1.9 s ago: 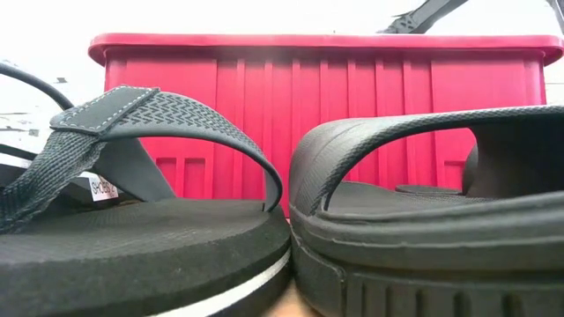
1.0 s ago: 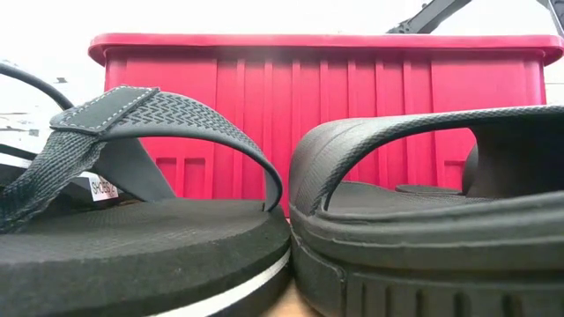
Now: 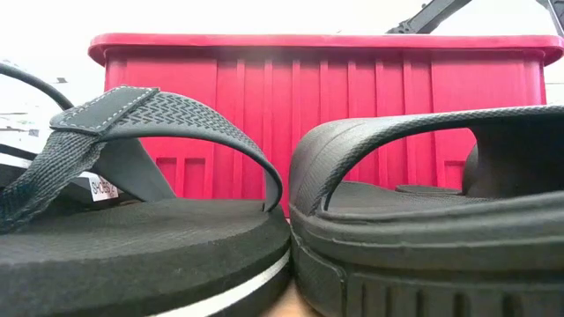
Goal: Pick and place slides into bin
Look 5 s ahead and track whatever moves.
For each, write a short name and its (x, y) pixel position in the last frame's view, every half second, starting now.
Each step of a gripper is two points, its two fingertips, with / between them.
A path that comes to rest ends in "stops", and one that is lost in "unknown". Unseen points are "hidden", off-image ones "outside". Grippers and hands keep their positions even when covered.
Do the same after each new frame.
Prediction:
left gripper: outside outside outside outside outside outside outside outside outside (48, 26)/(13, 27) (22, 83)/(0, 87)
right gripper: (370, 128)/(405, 128) (370, 110)/(405, 110) (370, 93)/(405, 93) (370, 79)/(405, 79) outside outside outside outside outside outside outside

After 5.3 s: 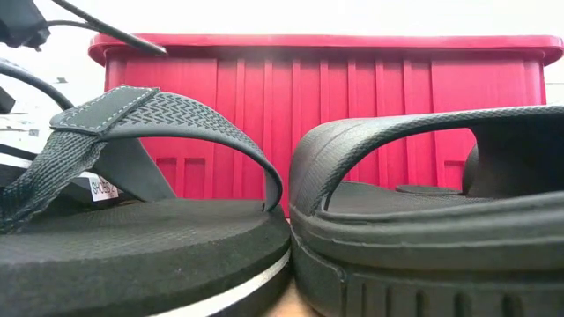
black flip-flop with white stripe: (40, 160) (38, 155) (37, 155) (37, 152) (16, 119) (4, 31) (53, 0) hidden (239, 6) (237, 34) hidden
left gripper: (12, 107)/(0, 113) (6, 100)/(0, 106) outside outside outside outside outside outside outside (248, 46)/(231, 48) (244, 80)/(226, 80)

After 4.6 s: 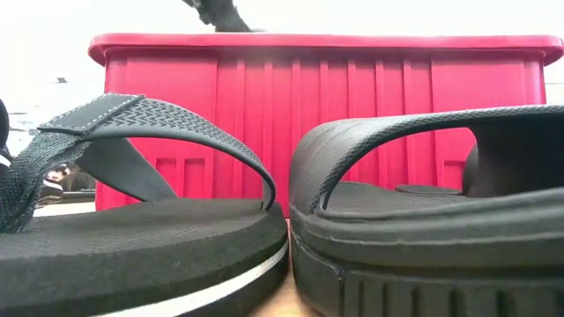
labelled sandal with camouflage sole: (16, 176) (16, 176) (17, 176) (17, 176) (26, 178) (35, 180) stops
left gripper: (248, 46)/(231, 48) (242, 88)/(225, 88) (244, 108)/(225, 108) (246, 128)/(225, 128) (251, 130)/(220, 130) (256, 128)/(216, 128) (260, 122)/(216, 122) (251, 84)/(210, 84) outside outside outside

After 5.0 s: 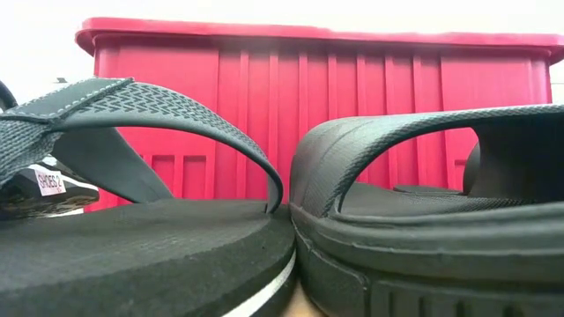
dark grey slide: hidden hidden hidden hidden hidden hidden hidden hidden (204, 2) (214, 12) (203, 18)

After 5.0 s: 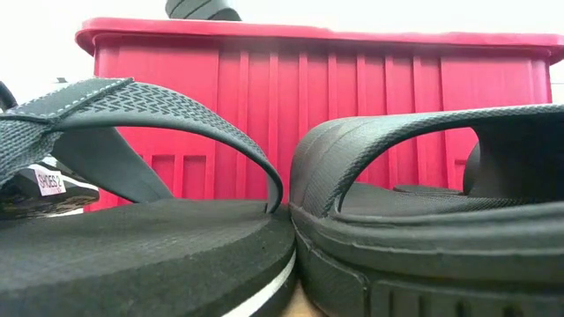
dark grey slide: (204, 18) (192, 31) hidden hidden hidden hidden hidden hidden hidden hidden hidden
left gripper: outside (210, 19)/(194, 19) (232, 65)/(215, 65) (241, 90)/(223, 90) (236, 97)/(219, 97) (233, 106)/(215, 106) (231, 110)/(213, 110) (231, 117)/(210, 117) (233, 120)/(207, 120) (239, 123)/(202, 123) (242, 123)/(201, 123)

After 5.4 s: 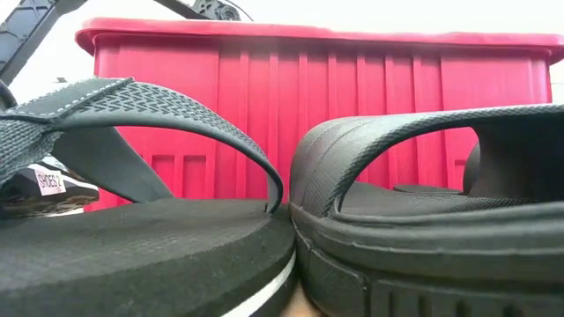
left gripper: (242, 122)/(201, 122) (227, 63)/(190, 62) (210, 33)/(182, 28) outside outside outside outside outside outside outside outside
right gripper: outside outside outside outside outside (550, 33)/(562, 43) (538, 59)/(561, 77) (546, 76)/(562, 89) (533, 85)/(561, 102) (522, 101)/(556, 117) (527, 113)/(557, 125)

